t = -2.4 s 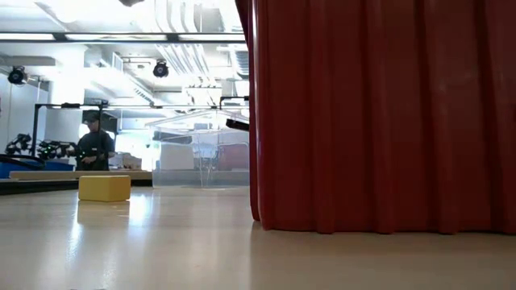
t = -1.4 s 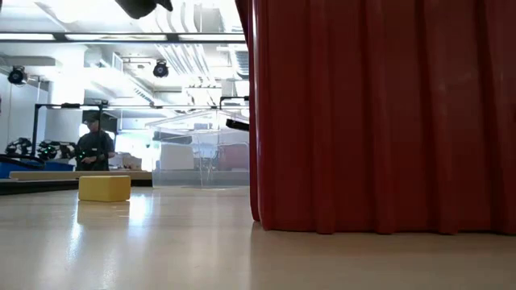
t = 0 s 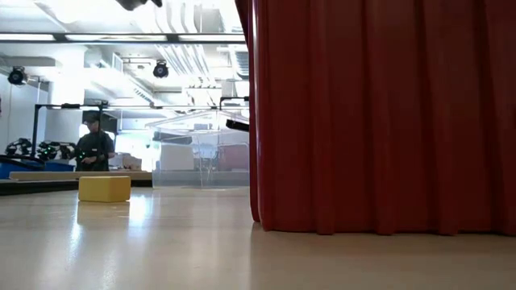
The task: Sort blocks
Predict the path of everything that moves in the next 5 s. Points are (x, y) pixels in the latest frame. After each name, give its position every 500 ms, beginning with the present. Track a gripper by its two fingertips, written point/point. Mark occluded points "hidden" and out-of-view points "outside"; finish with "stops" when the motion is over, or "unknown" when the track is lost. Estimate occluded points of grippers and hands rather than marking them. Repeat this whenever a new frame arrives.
black robot gripper: outside outside outside outside outside outside outside outside (133, 143)/(134, 141) (87, 176)/(111, 176) (74, 197)/(110, 193)

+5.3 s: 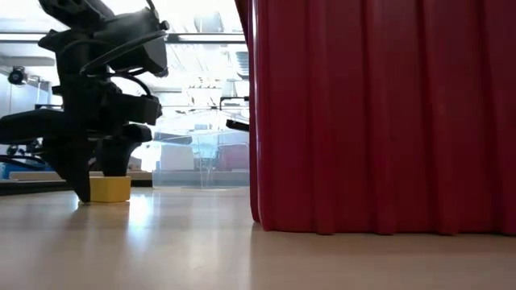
yellow block: (104, 189) (99, 188) (185, 55) hidden hidden hidden hidden hidden hidden hidden hidden
black robot gripper: (86, 202)/(115, 196) (88, 202)/(106, 197) (186, 60)/(170, 68) outside outside outside outside outside outside outside outside

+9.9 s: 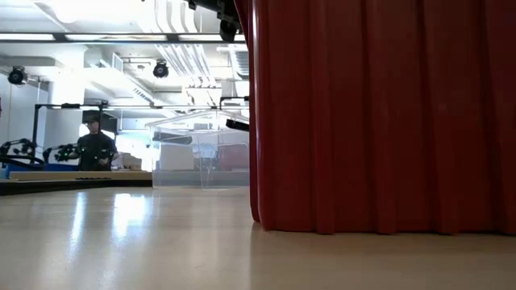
red ribbed bin: (385, 113) (375, 112) (371, 111) stops

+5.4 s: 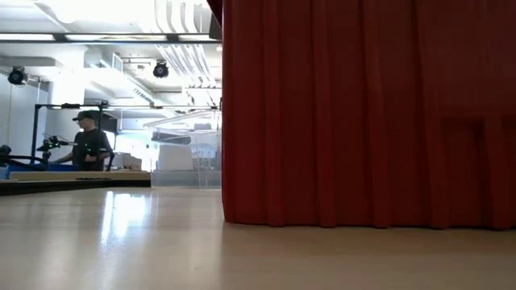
clear plastic bin: (206, 150) (206, 150) (206, 150) (206, 150) (205, 150) (203, 149) (201, 149) (193, 148) (176, 147) (169, 146) (169, 146)
gray slotted divider: (244, 20) (238, 20) (234, 20) (229, 17) (216, 17) (203, 24) (189, 32) (179, 37) (172, 38) (167, 35) (163, 31)

